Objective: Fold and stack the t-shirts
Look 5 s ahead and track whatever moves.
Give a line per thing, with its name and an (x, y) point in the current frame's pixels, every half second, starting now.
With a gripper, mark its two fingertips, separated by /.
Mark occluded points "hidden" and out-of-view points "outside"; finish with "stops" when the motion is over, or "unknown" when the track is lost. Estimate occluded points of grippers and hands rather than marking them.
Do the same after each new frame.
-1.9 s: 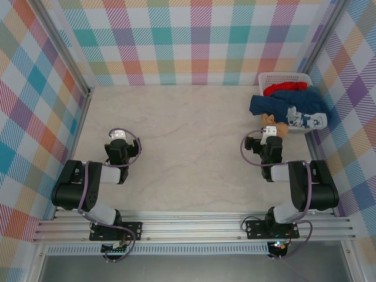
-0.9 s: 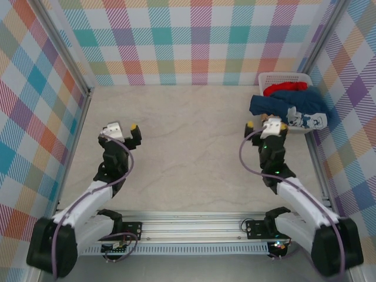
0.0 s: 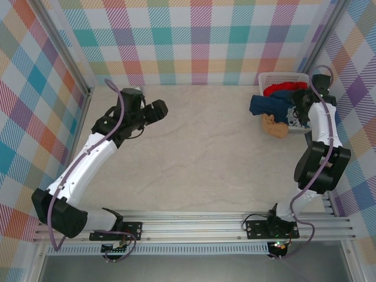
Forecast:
navy t-shirt with cartoon print: (289, 109) (289, 109) (248, 116) (207, 122) (192, 131) (193, 140) (194, 147) (191, 143) (178, 135) (173, 136) (172, 133)
robot's left gripper: (147, 114)/(162, 107) (143, 121)/(158, 115) (144, 123)/(158, 116) (135, 118)/(150, 110) (139, 133)/(151, 126) (187, 154)/(201, 156) (203, 159)/(203, 159) (194, 121)/(194, 121) (158, 100)/(158, 100) (147, 104)/(147, 104) (143, 104)/(143, 104)
robot's right gripper: (291, 99)/(299, 115) (284, 108)/(286, 115) (284, 79)/(284, 79) (212, 64)/(212, 64) (209, 138)/(213, 141) (232, 148)/(241, 155) (236, 159)/(244, 166) (234, 151)/(242, 157) (204, 153)/(213, 160) (200, 157)/(202, 159) (208, 131)/(208, 131)

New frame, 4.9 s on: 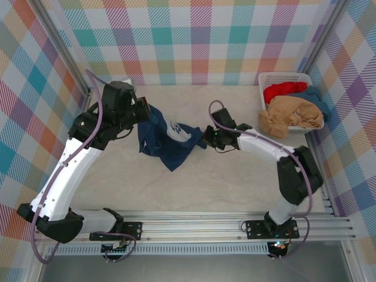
navy t-shirt with cartoon print: (167, 137) (193, 116) (193, 112) (191, 133) (185, 131) (185, 131) (185, 131) (185, 131) (187, 132) stops
robot's left gripper: (144, 106)/(144, 106) (136, 88)/(136, 88) (116, 91)/(116, 91) (129, 108)/(130, 107) (133, 139)/(138, 134) (147, 160)/(153, 154) (155, 155)/(155, 154) (154, 143)/(154, 143) (148, 136)/(148, 136) stops
robot's right gripper: (205, 140)/(205, 140) (234, 93)/(235, 93) (256, 90)/(256, 90) (215, 92)/(221, 95) (223, 127)/(230, 132) (226, 156)/(233, 161) (224, 156)/(232, 162) (221, 159)/(228, 163) (232, 143)/(239, 148) (206, 142)/(215, 147) (214, 153)/(225, 160)

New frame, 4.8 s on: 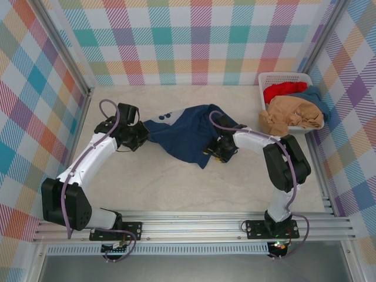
navy t-shirt with cartoon print: (186, 133) (185, 136) (189, 145) (189, 145) (188, 139) (187, 134) (186, 135) (186, 135) (186, 135) (186, 134) (184, 126)
robot's left gripper: (146, 138)/(146, 138) (145, 138)/(145, 138) (142, 165)/(142, 165) (143, 165)/(143, 165) (142, 170)/(142, 170) (142, 169)/(142, 169) (141, 160)/(141, 160) (139, 160)/(139, 160) (139, 160)/(139, 160) (139, 160)/(139, 160) (141, 127)/(141, 127)
robot's right gripper: (206, 153)/(216, 158) (227, 161)/(227, 162) (226, 161)/(237, 165) (209, 172)/(215, 174) (200, 114)/(200, 114) (200, 103)/(209, 109) (242, 148)/(248, 154) (240, 147)/(244, 151) (241, 150)/(243, 152) (239, 150)/(239, 150) (242, 120)/(242, 120)

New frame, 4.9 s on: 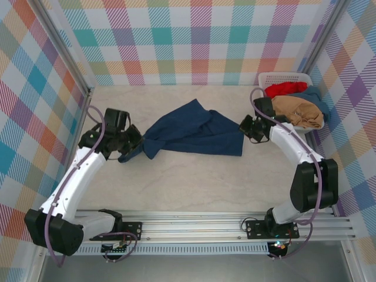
navy t-shirt with cartoon print: (186, 131) (176, 107) (186, 100) (175, 115) (167, 66) (163, 87) (165, 114) (169, 116) (173, 117) (172, 83) (173, 81)
robot's left gripper: (141, 141)/(141, 141) (126, 70)/(126, 70) (74, 52)/(74, 52) (99, 19)/(99, 19) outside (121, 105)/(122, 105) (136, 174)/(136, 174) (131, 176)/(131, 176) (94, 45)/(94, 44) (107, 9)/(107, 9) (108, 31)/(108, 31)
robot's right gripper: (242, 131)/(243, 131) (250, 79)/(250, 79) (280, 59)/(280, 59) (253, 31)/(253, 31) (259, 10)/(259, 10) (236, 83)/(236, 83) (231, 138)/(231, 138) (243, 141)/(243, 141) (261, 67)/(261, 67) (253, 29)/(253, 30) (257, 44)/(257, 44)

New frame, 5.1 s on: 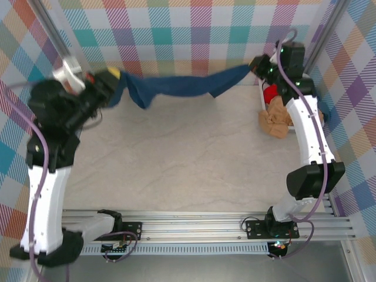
navy t-shirt with cartoon print: (174, 85) (174, 119) (183, 138) (188, 142) (175, 145) (178, 148) (183, 150) (183, 152) (183, 153) (183, 146) (183, 144)
robot's left gripper: (119, 71)/(119, 71) (140, 175)/(140, 174) (149, 185)/(149, 185) (134, 184)/(134, 184) (107, 192)/(107, 192) (134, 186)/(134, 186) (130, 196)/(130, 196) (124, 203)/(124, 203) (125, 199)/(125, 199) (127, 160)/(127, 160) (127, 149)/(127, 149)
robot's right gripper: (252, 62)/(252, 62) (244, 139)/(244, 139) (261, 150)/(261, 150) (243, 164)/(243, 164) (215, 148)/(215, 148) (254, 161)/(255, 162) (260, 178)/(260, 178) (262, 186)/(262, 186) (261, 185)/(261, 185) (260, 167)/(260, 167) (258, 162)/(258, 162)

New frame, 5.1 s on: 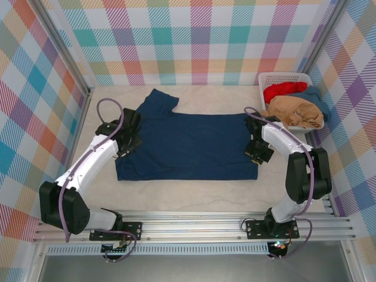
robot's left gripper: (128, 146)/(128, 146) (128, 137)/(128, 137) (123, 136)/(123, 136) (122, 136)/(122, 136) (122, 133)/(122, 133) (125, 130)/(125, 130) (127, 127)/(127, 127) (125, 125)/(135, 120) (139, 153)/(144, 148) (141, 155)/(144, 152) (143, 148)/(143, 148)
robot's right gripper: (258, 162)/(258, 162) (256, 156)/(256, 156) (256, 152)/(256, 152) (255, 149)/(255, 149) (254, 145)/(254, 145) (253, 143)/(253, 143) (253, 142)/(253, 142) (248, 134)/(257, 137) (233, 148)/(242, 152) (222, 150)/(231, 153) (223, 150)/(231, 153)

